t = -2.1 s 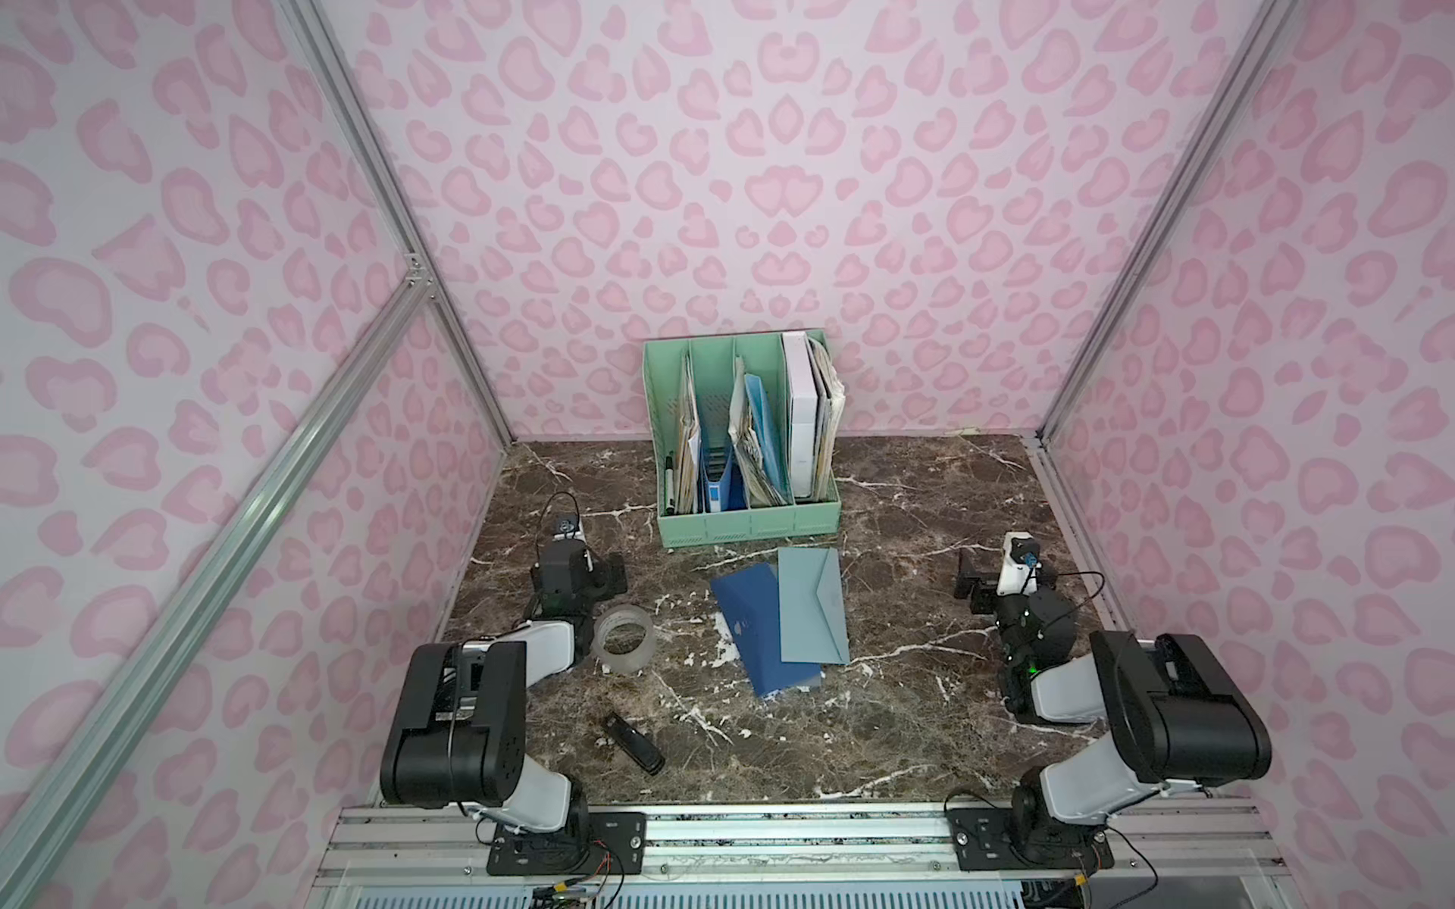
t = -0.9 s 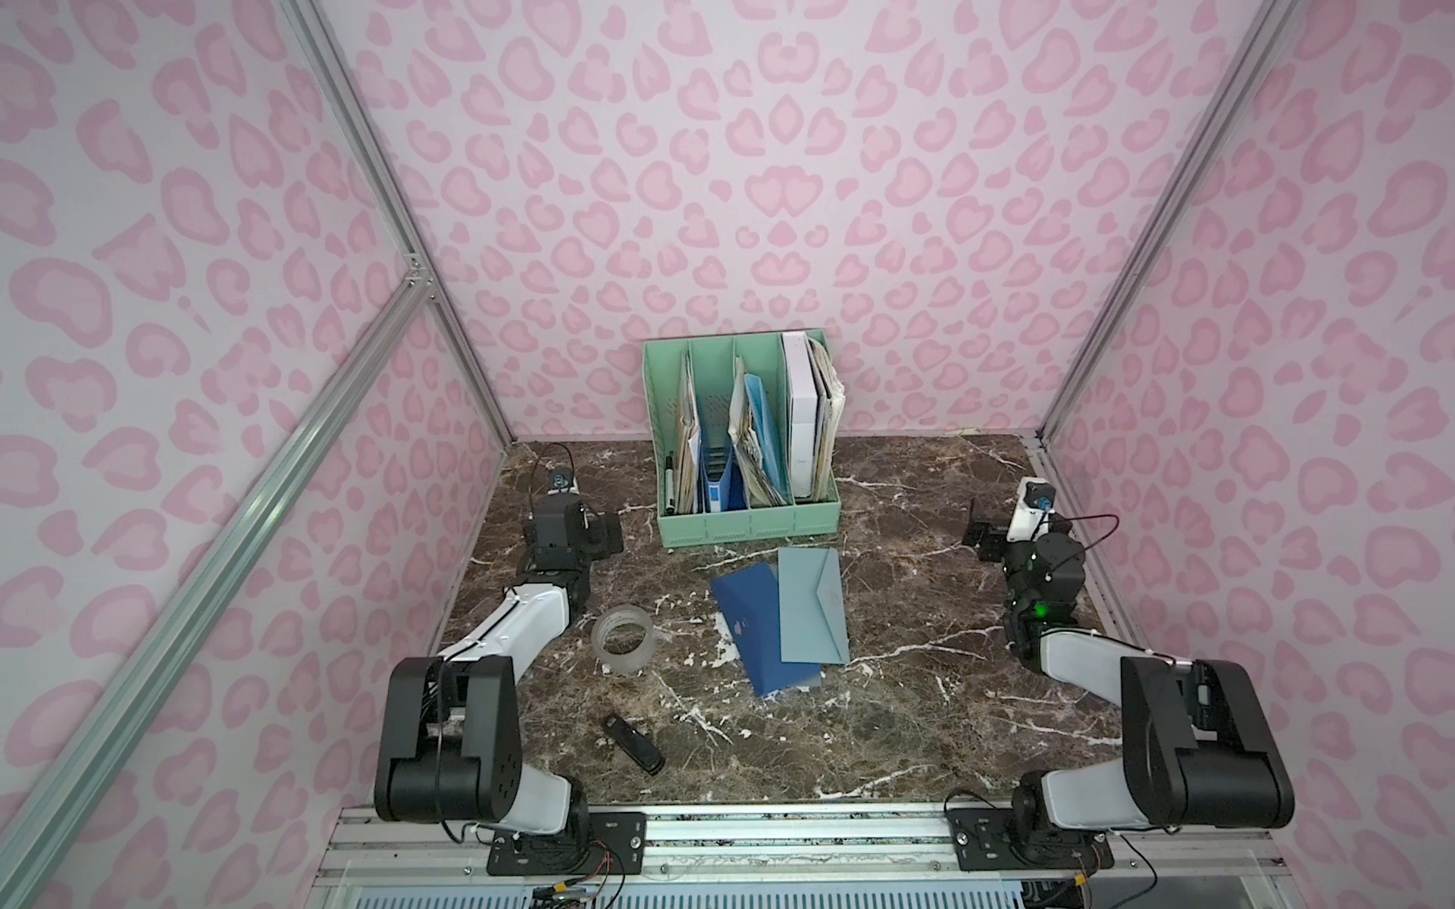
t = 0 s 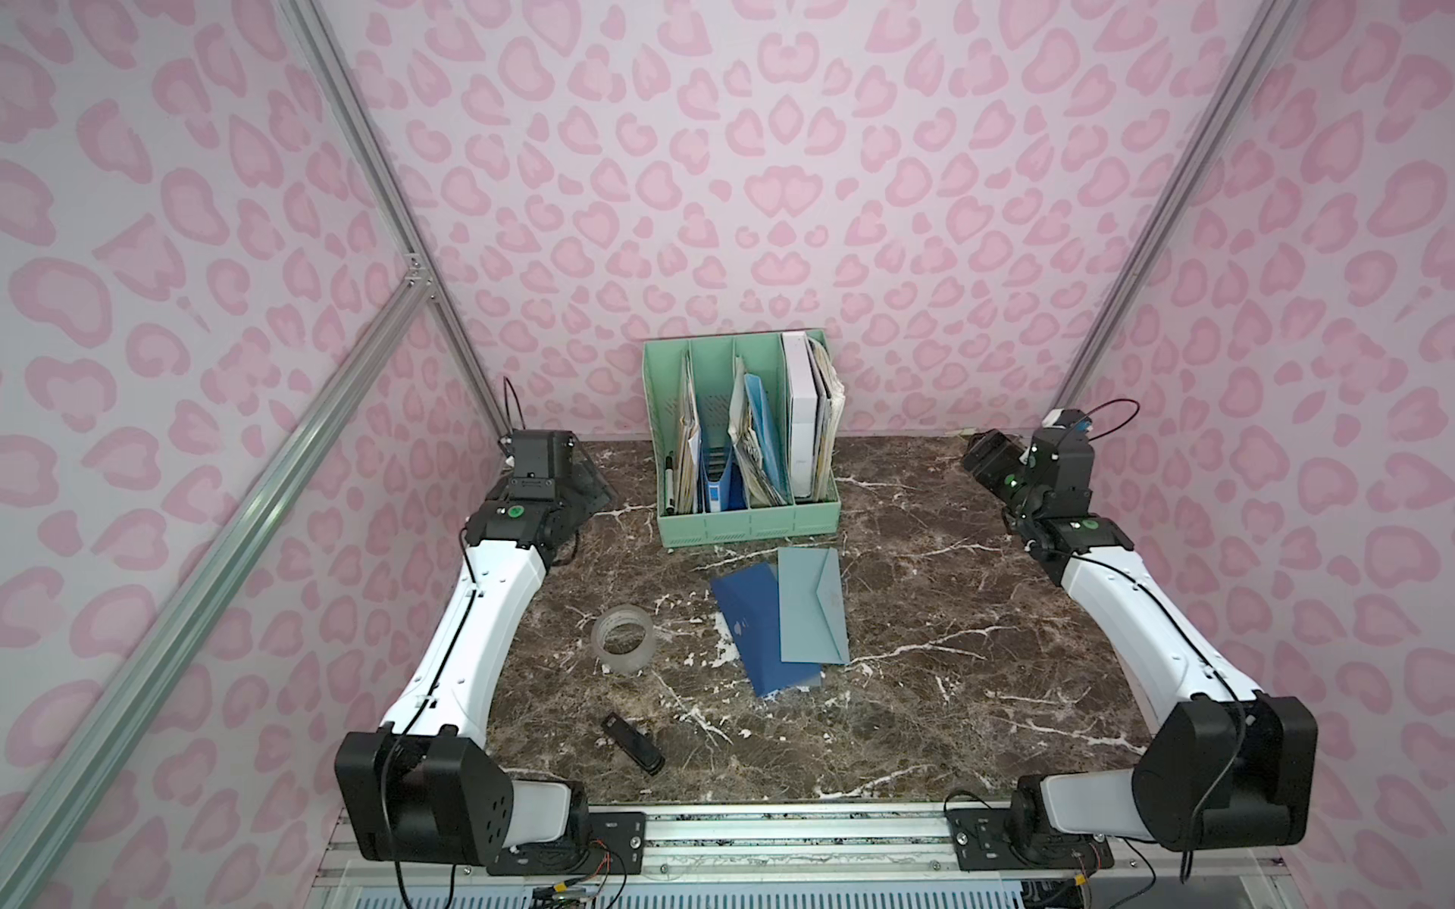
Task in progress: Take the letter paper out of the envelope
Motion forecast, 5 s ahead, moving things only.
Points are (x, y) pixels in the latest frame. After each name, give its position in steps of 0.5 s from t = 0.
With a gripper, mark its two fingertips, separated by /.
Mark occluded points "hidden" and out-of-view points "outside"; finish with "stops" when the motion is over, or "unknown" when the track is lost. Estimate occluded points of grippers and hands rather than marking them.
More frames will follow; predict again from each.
light blue envelope: (812, 604) (812, 604) (812, 604) (816, 603) (832, 602) (853, 593) (871, 570) (855, 534) (855, 522) (853, 502) (849, 488)
white letter paper with blue border: hidden hidden hidden hidden hidden hidden hidden (846, 534) (846, 522) (844, 501) (841, 482)
robot's left gripper: (561, 510)/(599, 481) (670, 592)/(705, 576) (716, 608)/(751, 596) (712, 617)/(743, 608) (690, 623)/(716, 620) (663, 615)/(687, 613) (709, 564)/(750, 553) (773, 519)/(800, 508) (773, 521)/(808, 505) (799, 502)/(826, 484) (799, 479)/(817, 472)
robot's right gripper: (973, 437)/(1011, 468) (880, 523)/(920, 531) (817, 592)/(854, 588) (812, 598)/(839, 594) (850, 585)/(857, 584) (882, 581)/(883, 581) (898, 545)/(899, 545) (895, 514)/(896, 514) (897, 509)/(898, 510) (897, 488)/(898, 488) (885, 475)/(885, 475)

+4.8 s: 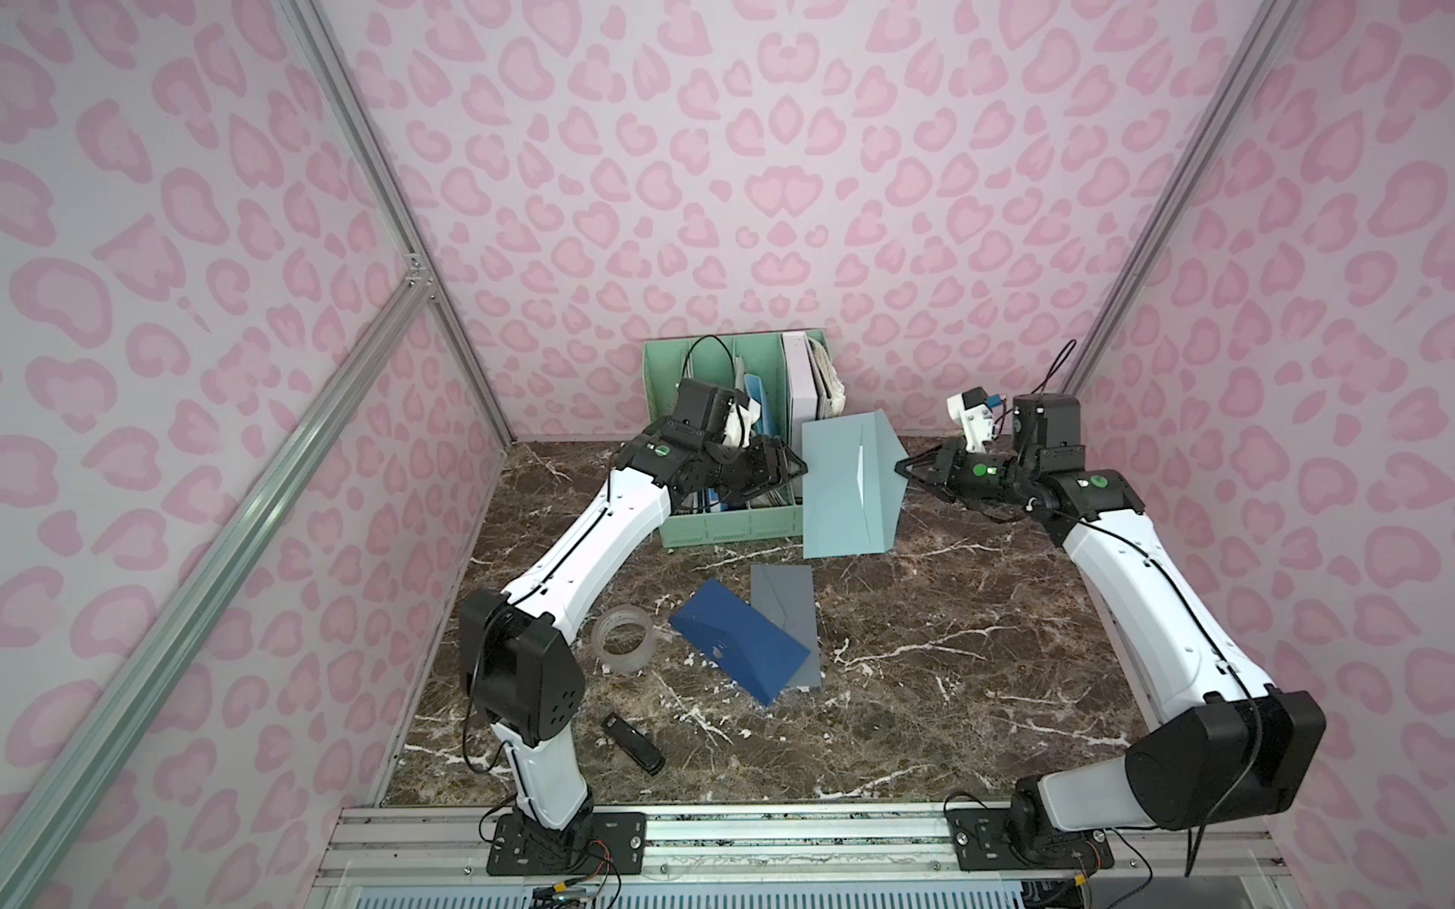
light blue envelope: (850, 484) (848, 494) (846, 504) (843, 514) (847, 515) (860, 520) (875, 509) (862, 466) (855, 459) (852, 450) (850, 434)
white letter paper with blue border: (841, 482) hidden hidden hidden hidden hidden (866, 507) (852, 464) (846, 459) (843, 448) (843, 432)
robot's left gripper: (780, 483)/(808, 470) (834, 482)/(849, 476) (843, 495)/(863, 489) (846, 518)/(868, 515) (859, 517)/(876, 515) (888, 518)/(901, 514) (806, 516)/(858, 508) (793, 480)/(833, 452) (826, 458)/(847, 434) (839, 424)/(839, 422) (841, 410)/(842, 409)
robot's right gripper: (896, 468)/(897, 468) (876, 478)/(877, 479) (872, 478)/(873, 478) (876, 483)/(877, 483) (885, 488)/(886, 489) (898, 492)/(899, 492) (922, 495)/(923, 496) (916, 450)/(916, 451) (909, 442)/(909, 443) (909, 437)/(911, 468) (881, 455)/(892, 483)

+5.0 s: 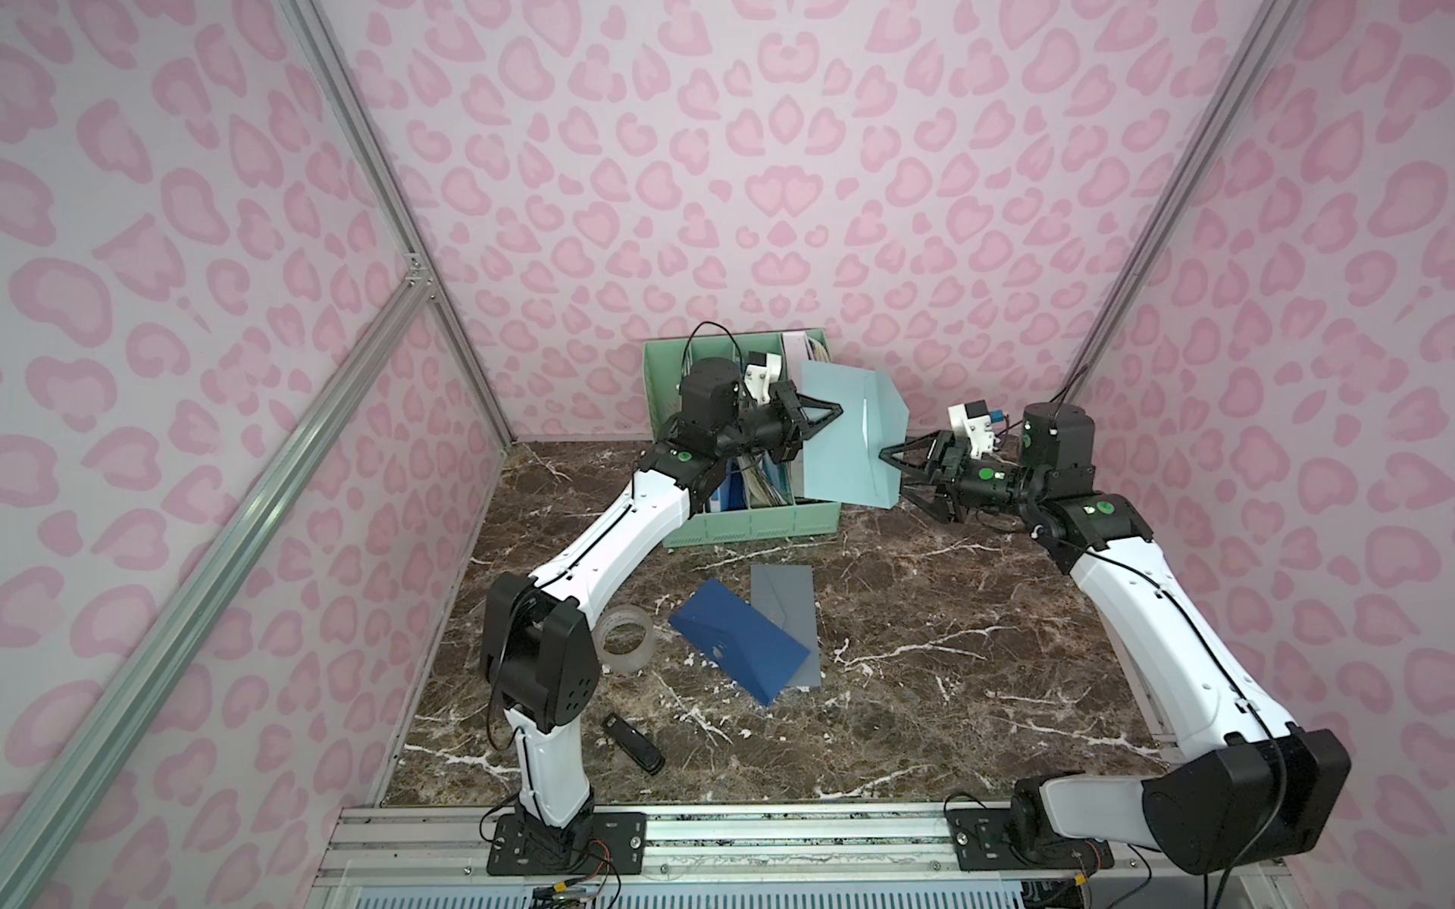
robot's left gripper: (841, 410)/(842, 409) (841, 410)/(841, 409) (842, 410)/(842, 409) (843, 409)/(843, 408) (838, 404)/(839, 404) (840, 403)/(840, 402) (838, 411)/(838, 410) (790, 439)/(811, 414) (834, 437)/(850, 418) (839, 436)/(850, 425) (828, 456)/(840, 446)
robot's right gripper: (881, 454)/(892, 483) (871, 453)/(876, 465) (884, 459)/(887, 466) (883, 452)/(885, 461) (881, 457)/(884, 473) (879, 453)/(882, 464) (887, 456)/(887, 457) (907, 434)/(908, 434) (869, 476)/(870, 476) (857, 474)/(858, 473) (848, 489)/(849, 488)

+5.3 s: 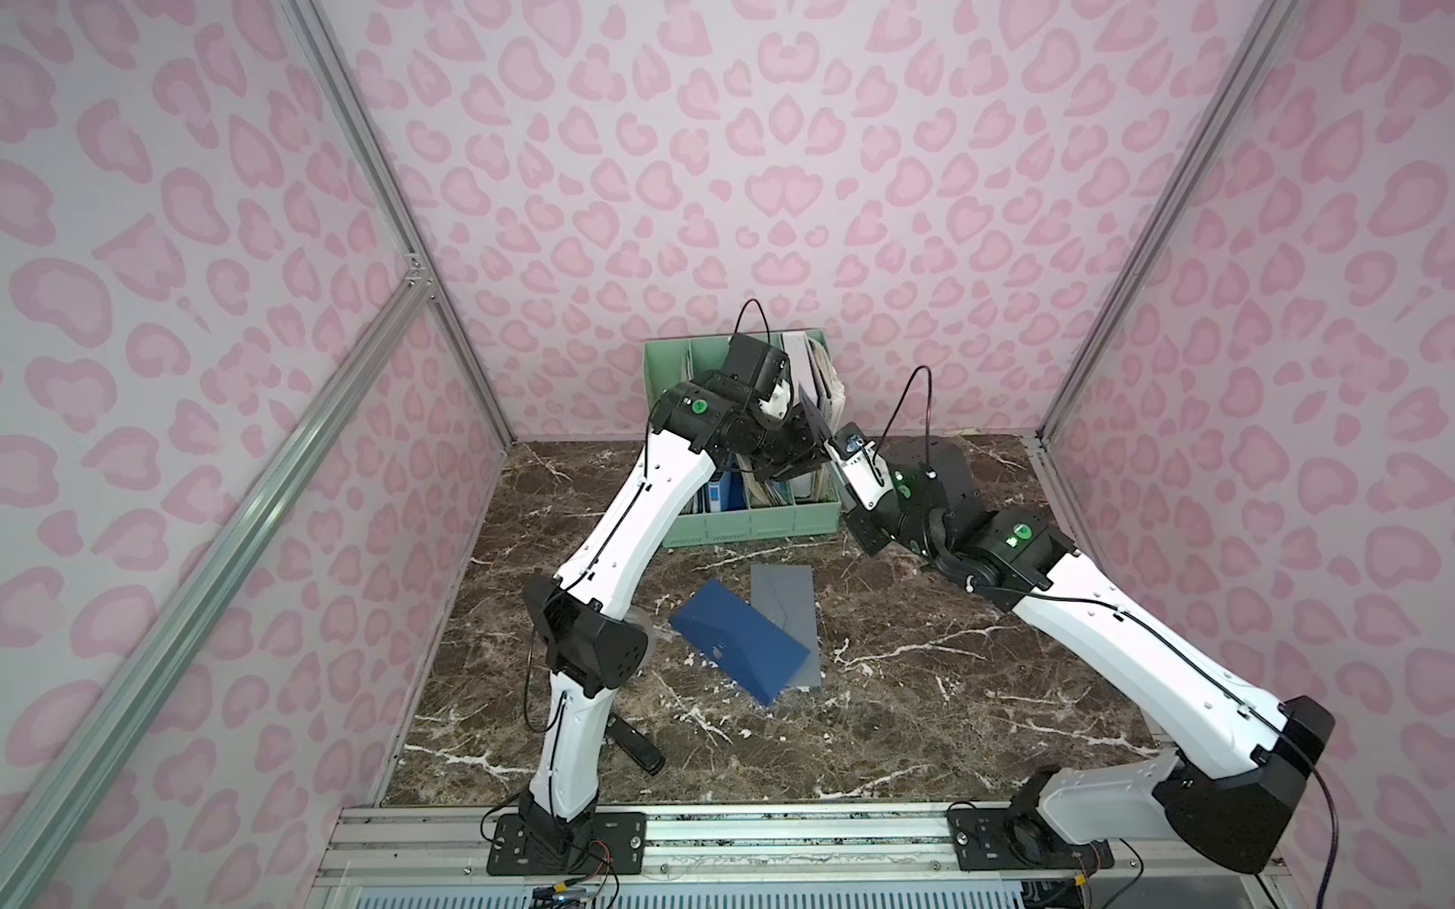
light blue envelope: (827, 457) (818, 458) (810, 458) (814, 458) (825, 461) (827, 464) (823, 466) (829, 473) (827, 484) (832, 493) (842, 505)
robot's right gripper: (847, 489)/(848, 488) (837, 499)/(838, 498) (835, 515)/(836, 513) (846, 498)/(847, 497) (852, 496)/(853, 496) (845, 502)/(846, 501) (853, 493)/(855, 492) (850, 503)/(851, 502) (850, 503)/(851, 502) (854, 505)/(855, 504) (868, 516)/(870, 515)

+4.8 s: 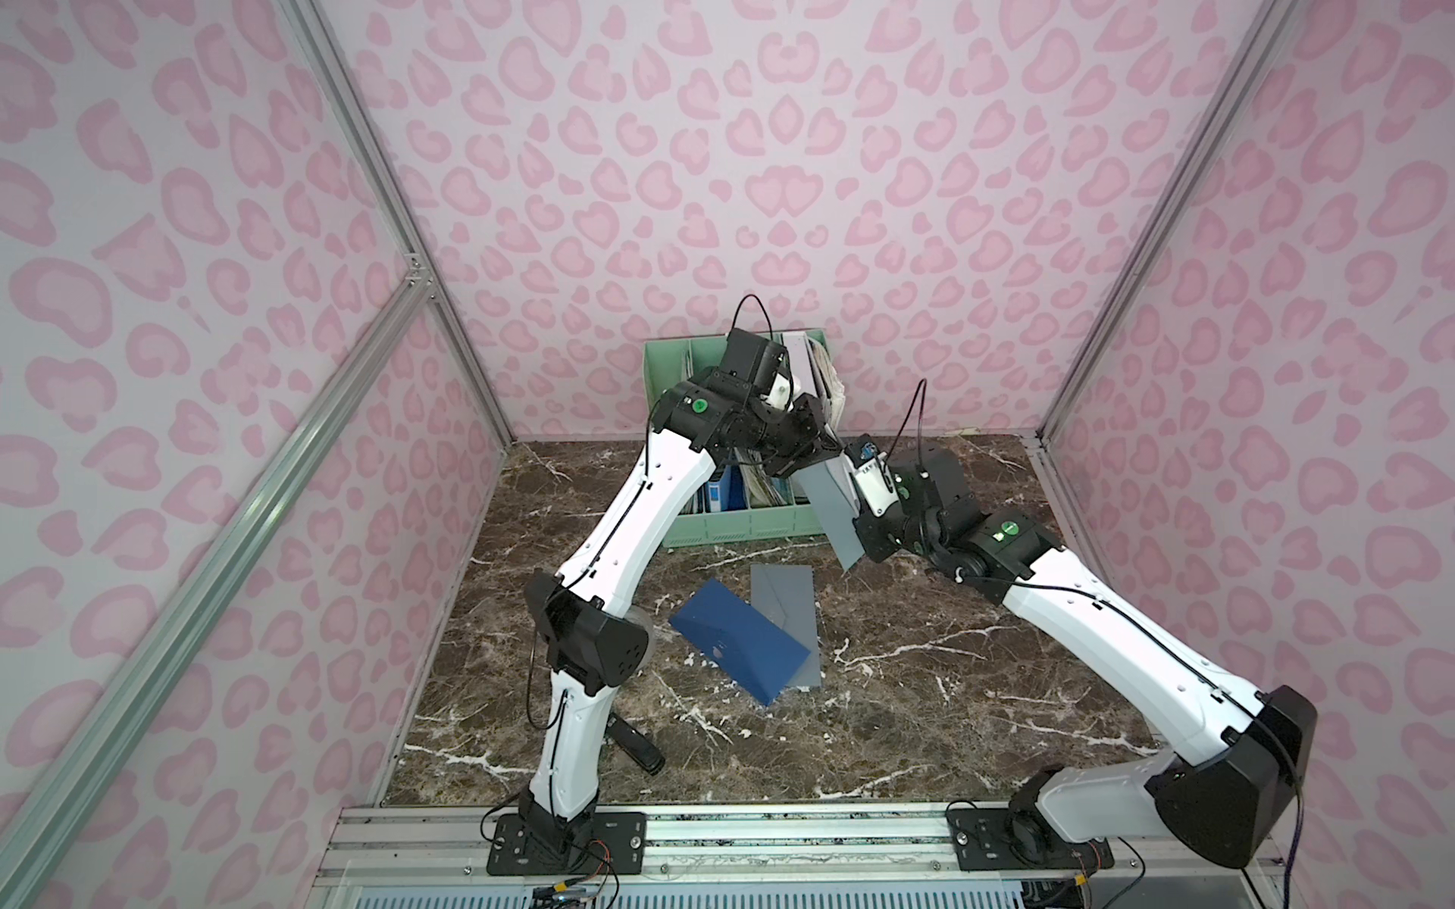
light blue envelope: (834, 498) (881, 505) (923, 501) (896, 504) (893, 507) (880, 516) stops
white letter paper with blue border: (841, 479) (857, 458) (864, 450) (857, 479) (857, 482) (855, 495) (851, 471) (849, 453) (856, 443) (861, 446) (841, 488)
robot's left gripper: (841, 450)/(842, 449) (840, 432)/(841, 431) (841, 442)/(842, 442) (837, 465)/(837, 464) (835, 469)/(836, 468) (833, 482)/(834, 481) (815, 462)/(815, 462) (823, 439)/(823, 439) (826, 440)/(826, 440) (810, 460)/(830, 436) (771, 452)/(796, 416)
robot's right gripper: (861, 507)/(862, 506) (886, 526)/(887, 525) (954, 528)/(955, 528) (911, 515)/(912, 515) (907, 523)/(914, 526) (908, 500)/(939, 514) (903, 469)/(922, 491) (867, 458)/(874, 478) (864, 459)/(867, 470) (880, 429)/(881, 430) (861, 496)/(862, 495)

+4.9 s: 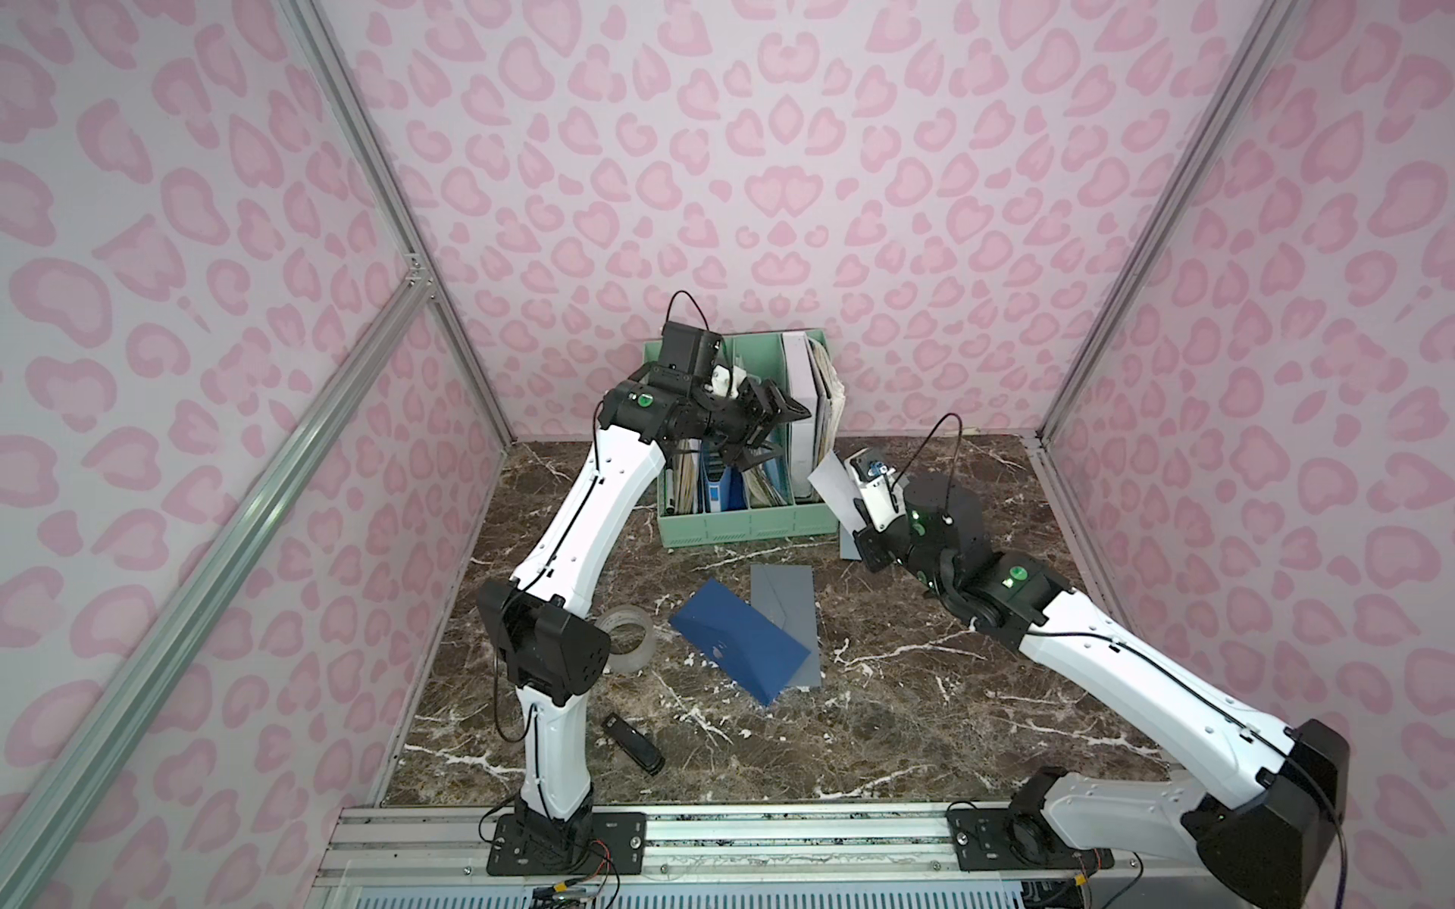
white letter paper with blue border: (841, 491) (841, 478) (837, 473) (826, 481) (817, 483) (810, 477) (804, 472) (810, 449) (837, 445) (850, 441) (862, 445)
robot's left gripper: (783, 447)/(809, 413) (766, 485)/(801, 442) (781, 492)/(810, 453) (805, 483)/(808, 478) (806, 458)/(807, 457) (809, 447)/(810, 445) (790, 427)/(791, 426) (791, 394)/(791, 393) (819, 392)/(819, 391) (829, 385)/(829, 383) (835, 389)/(835, 388)
robot's right gripper: (856, 501)/(857, 500) (853, 493)/(853, 492) (834, 501)/(835, 500) (834, 492)/(835, 491) (823, 528)/(824, 526) (819, 547)/(830, 532) (837, 523)/(881, 483) (897, 477)/(925, 479) (865, 467)/(878, 467) (862, 448)/(861, 446) (864, 434)/(861, 432)

